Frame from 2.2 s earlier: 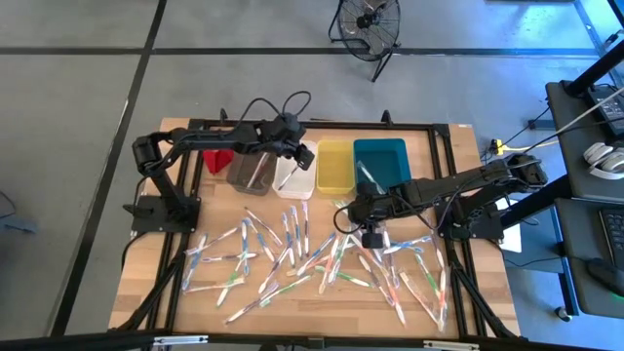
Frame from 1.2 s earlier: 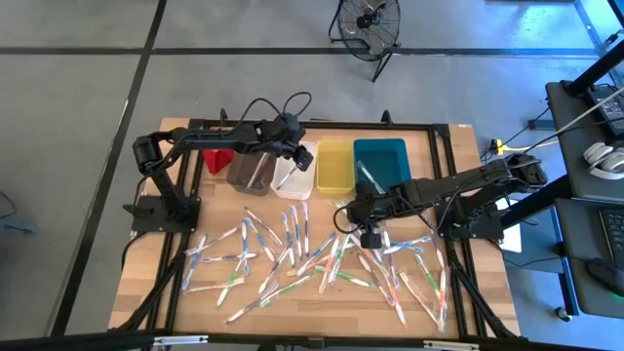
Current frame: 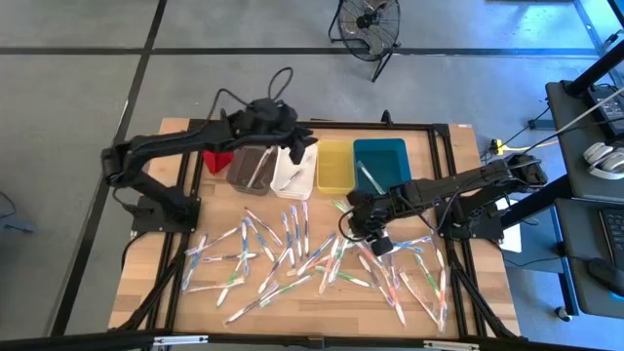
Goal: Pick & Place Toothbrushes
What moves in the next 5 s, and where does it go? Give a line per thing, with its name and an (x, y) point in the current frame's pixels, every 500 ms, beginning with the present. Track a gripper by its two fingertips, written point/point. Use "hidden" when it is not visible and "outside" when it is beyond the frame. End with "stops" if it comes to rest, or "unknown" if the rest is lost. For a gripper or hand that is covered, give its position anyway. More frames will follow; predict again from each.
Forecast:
green wrapped toothbrush: (338, 259) (338, 259) (338, 259) (338, 259) (338, 259) (333, 258) (323, 254) (321, 251) (327, 236) (349, 205) (379, 152)
orange wrapped toothbrush: (329, 266) (329, 266) (329, 266) (329, 266) (329, 266) (321, 258) (306, 241) stops
robot's left gripper: (313, 134)/(317, 141) (310, 179)/(312, 188) (301, 221)/(303, 231) (284, 243)/(287, 254) (283, 252)/(285, 263) (283, 250)/(286, 261) (283, 250)/(286, 261) (283, 250)/(286, 261) (283, 250)/(285, 261) (292, 238)/(294, 249) (302, 213)/(304, 224)
robot's right gripper: (354, 237)/(350, 229) (351, 248)/(346, 242) (350, 254)/(342, 245) (352, 250)/(346, 242) (350, 241)/(343, 232) (348, 239)/(344, 234) (349, 237)/(348, 235) (344, 238)/(343, 237) (359, 223)/(358, 222) (381, 209)/(381, 207) (403, 168)/(404, 167)

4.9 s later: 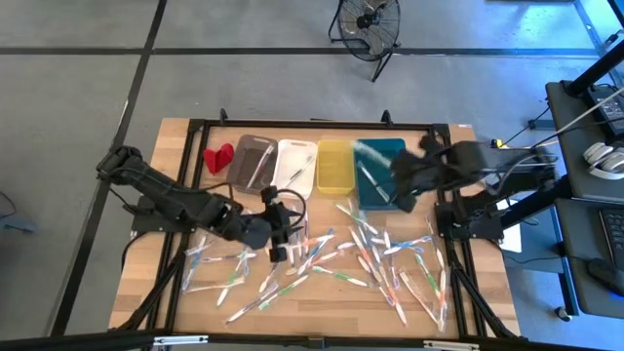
green wrapped toothbrush: (374, 155) (400, 143) (393, 151) (387, 158) (382, 165) (379, 170) (376, 175) stops
robot's left gripper: (301, 215)/(303, 226) (305, 196)/(306, 207) (301, 194)/(302, 205) (299, 195)/(300, 205) (299, 195)/(300, 205) (299, 195)/(300, 205) (299, 195)/(300, 205) (299, 195)/(300, 205) (299, 195)/(300, 205) (298, 197)/(299, 207) (298, 202)/(299, 213)
robot's right gripper: (399, 172)/(399, 171) (421, 168)/(421, 168) (408, 175)/(409, 175) (399, 183)/(399, 182) (395, 186)/(396, 185) (391, 190)/(391, 189) (387, 192)/(390, 190) (381, 191)/(388, 185) (383, 197)/(389, 189) (396, 232)/(399, 223) (405, 244)/(408, 230)

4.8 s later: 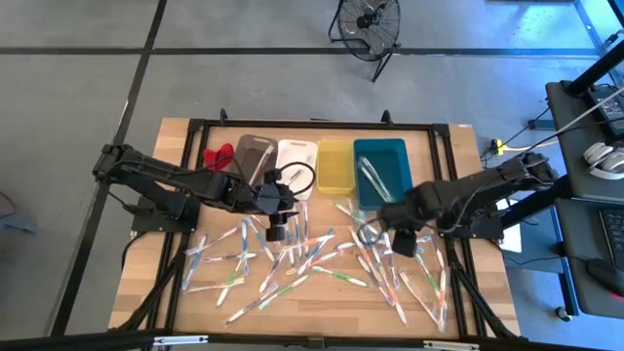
blue wrapped toothbrush: (397, 245) (397, 245) (397, 245) (397, 245) (397, 245) (404, 249) (410, 253) (410, 253) (410, 253) (410, 257) (407, 259)
robot's left gripper: (298, 202)/(299, 212) (301, 202)/(302, 213) (306, 203)/(307, 214) (308, 201)/(309, 212) (309, 197)/(310, 207) (309, 197)/(310, 208) (309, 197)/(310, 208) (309, 197)/(310, 208) (309, 197)/(310, 208) (308, 198)/(309, 208) (307, 207)/(308, 217)
robot's right gripper: (401, 238)/(404, 226) (402, 250)/(405, 235) (398, 255)/(399, 242) (395, 254)/(395, 242) (396, 256)/(395, 245) (400, 259)/(399, 253) (401, 260)/(401, 256) (401, 261)/(400, 255) (402, 262)/(401, 257) (400, 260)/(399, 258) (388, 241)/(388, 238)

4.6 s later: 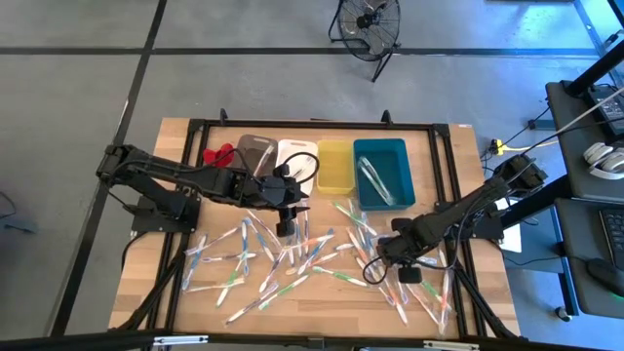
blue wrapped toothbrush: hidden hidden hidden (355, 167) (340, 161) (338, 158) (337, 160) (337, 165) (336, 169) stops
robot's left gripper: (308, 198)/(309, 208) (306, 209)/(306, 220) (300, 223)/(299, 233) (297, 226)/(296, 237) (297, 226)/(296, 237) (295, 231)/(293, 241) stops
robot's right gripper: (399, 258)/(399, 256) (380, 233)/(380, 231) (349, 181)/(350, 179) (335, 157)/(336, 156) (326, 155)/(326, 153) (327, 149)/(329, 147) (327, 153)/(329, 151) (329, 161)/(331, 158) (327, 166)/(331, 160) stops

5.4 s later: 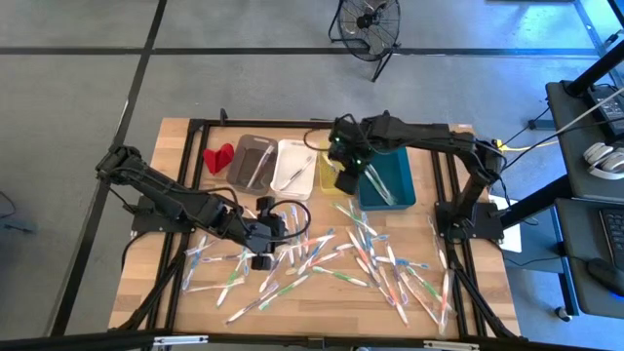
orange wrapped toothbrush: (308, 243) (308, 243) (308, 243) (308, 243) (308, 243) (308, 243) (308, 244) (308, 244) (305, 237) (301, 228) (296, 219)
robot's left gripper: (287, 231)/(286, 242) (288, 227)/(287, 238) (300, 235)/(299, 245) (300, 240)/(300, 250) (299, 242)/(299, 251) (297, 239)/(297, 248) (295, 238)/(295, 247) (294, 239)/(295, 247) (294, 241)/(294, 243) (294, 244)/(294, 244) (277, 223)/(277, 224)
robot's right gripper: (341, 187)/(343, 181) (361, 214)/(361, 208) (378, 233)/(378, 223) (375, 244)/(375, 234) (368, 254)/(367, 246) (363, 267)/(362, 259) (362, 271)/(361, 261) (360, 271)/(360, 264) stops

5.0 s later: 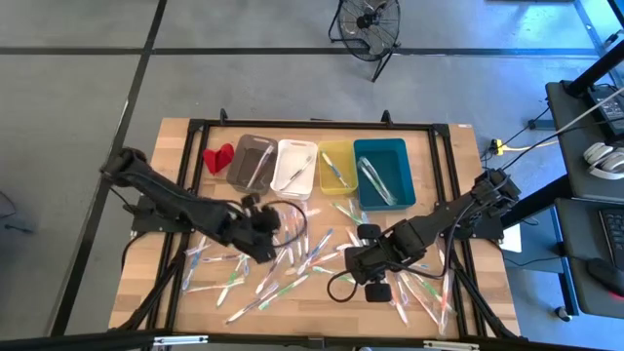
orange wrapped toothbrush: (296, 219) (261, 158) (255, 154) (255, 148) (254, 152) (259, 155) (260, 157) stops
robot's left gripper: (277, 223)/(277, 224) (245, 173)/(245, 173) (240, 170)/(240, 170) (250, 166)/(251, 167) (248, 168)/(248, 168) (252, 171)/(253, 171) (253, 171)/(255, 173) (252, 173)/(256, 175) (257, 170)/(263, 174) (265, 176)/(269, 180) (277, 187)/(276, 194)
robot's right gripper: (361, 272)/(360, 267) (353, 260)/(353, 255) (348, 256)/(348, 252) (343, 258)/(343, 253) (343, 258)/(343, 254) (342, 258)/(342, 254) (342, 259)/(342, 254) (342, 258)/(342, 255) (345, 267)/(345, 260) (378, 271)/(381, 260) (399, 259)/(404, 250)

